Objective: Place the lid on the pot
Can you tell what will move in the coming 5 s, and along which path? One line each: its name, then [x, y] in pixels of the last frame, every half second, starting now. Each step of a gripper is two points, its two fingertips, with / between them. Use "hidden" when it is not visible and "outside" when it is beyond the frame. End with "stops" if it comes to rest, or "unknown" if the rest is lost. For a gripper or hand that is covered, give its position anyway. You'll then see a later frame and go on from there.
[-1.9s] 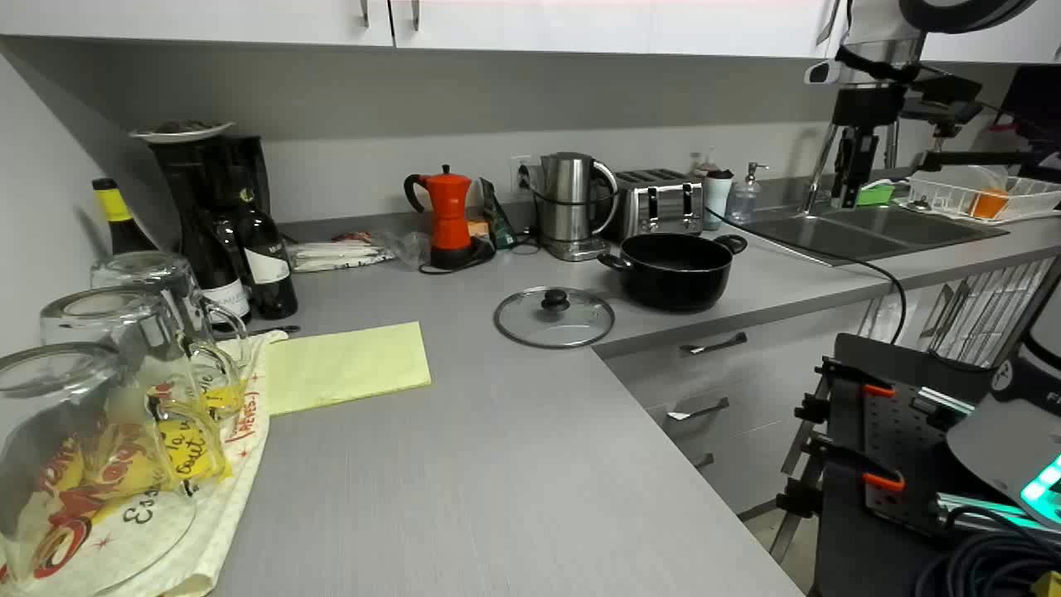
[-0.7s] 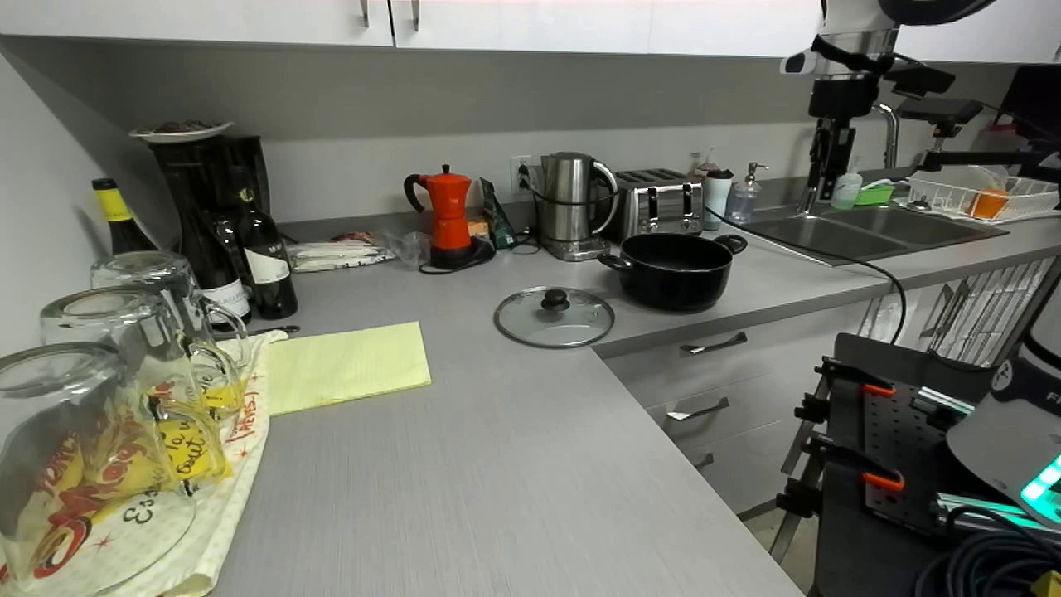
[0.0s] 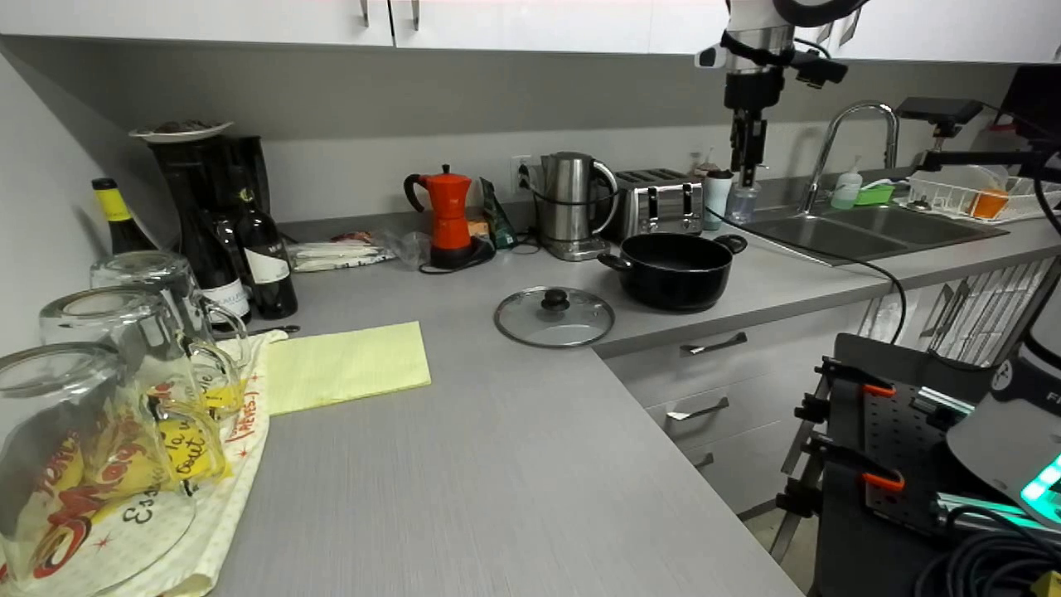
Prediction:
gripper: [736, 170]/[744, 188] [671, 178]/[678, 195] [615, 209]/[623, 226] [589, 239]/[599, 258] [570, 254]/[582, 274] [557, 264]/[569, 284] [555, 276]/[565, 296] [551, 279]/[561, 298] [552, 285]/[558, 295] stops

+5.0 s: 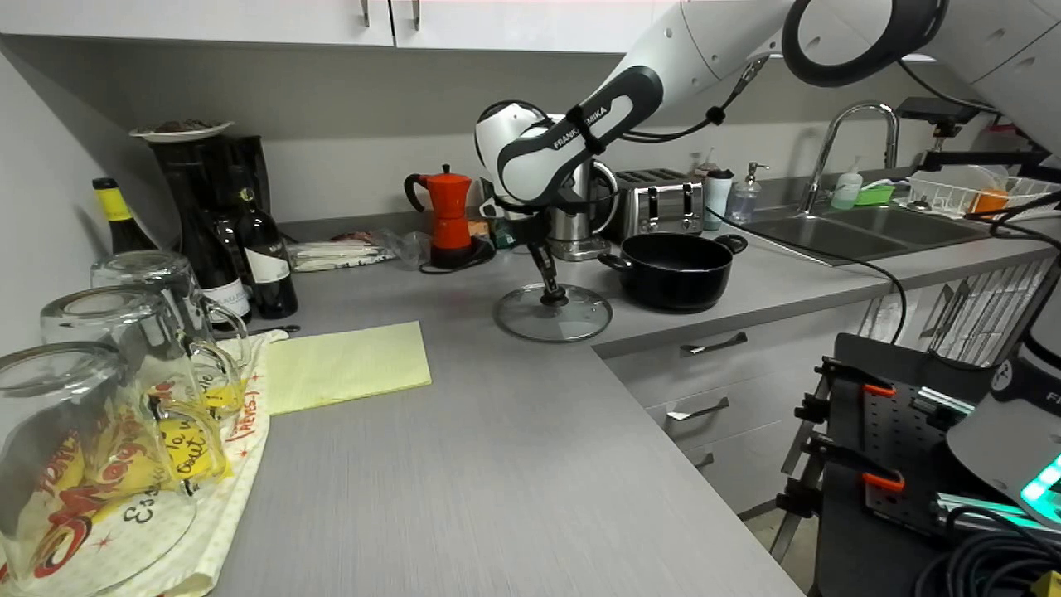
glass lid with black knob: [552, 312] [552, 312] [552, 312] [554, 305] [561, 273] [576, 243] [623, 224] [658, 225] [685, 235] [681, 243] [678, 249]
gripper: [551, 284]/[554, 289] [552, 283]/[561, 299] [555, 290]/[561, 301] [551, 289]/[557, 300] [544, 258]/[552, 268] [578, 216]/[587, 227] [623, 201]/[631, 210] [664, 205]/[667, 212] [691, 216]/[691, 223] [690, 220]/[687, 226] [687, 229]/[682, 235]

